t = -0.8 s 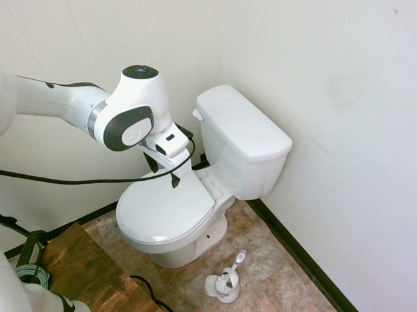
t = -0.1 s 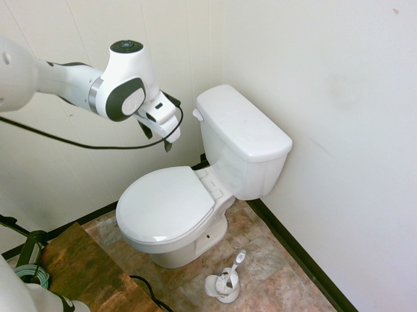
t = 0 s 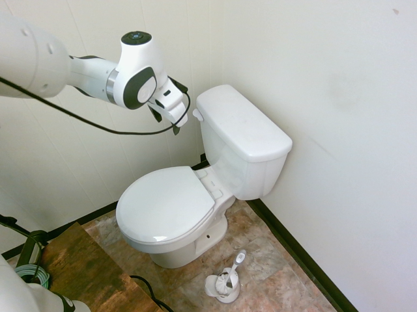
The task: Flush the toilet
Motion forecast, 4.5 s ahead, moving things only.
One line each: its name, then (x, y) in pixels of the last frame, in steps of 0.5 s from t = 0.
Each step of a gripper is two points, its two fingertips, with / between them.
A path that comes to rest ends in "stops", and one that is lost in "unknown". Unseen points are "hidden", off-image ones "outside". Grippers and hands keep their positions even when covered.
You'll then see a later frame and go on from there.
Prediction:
robot gripper: (160, 122)/(175, 135) (173, 109)/(187, 120) (181, 104)/(194, 114) (187, 102)/(197, 111) (191, 102)/(198, 108) (194, 107)/(197, 110) (195, 113)/(196, 114) (194, 115)/(195, 116) (193, 110)/(194, 110) (192, 103)/(193, 104)

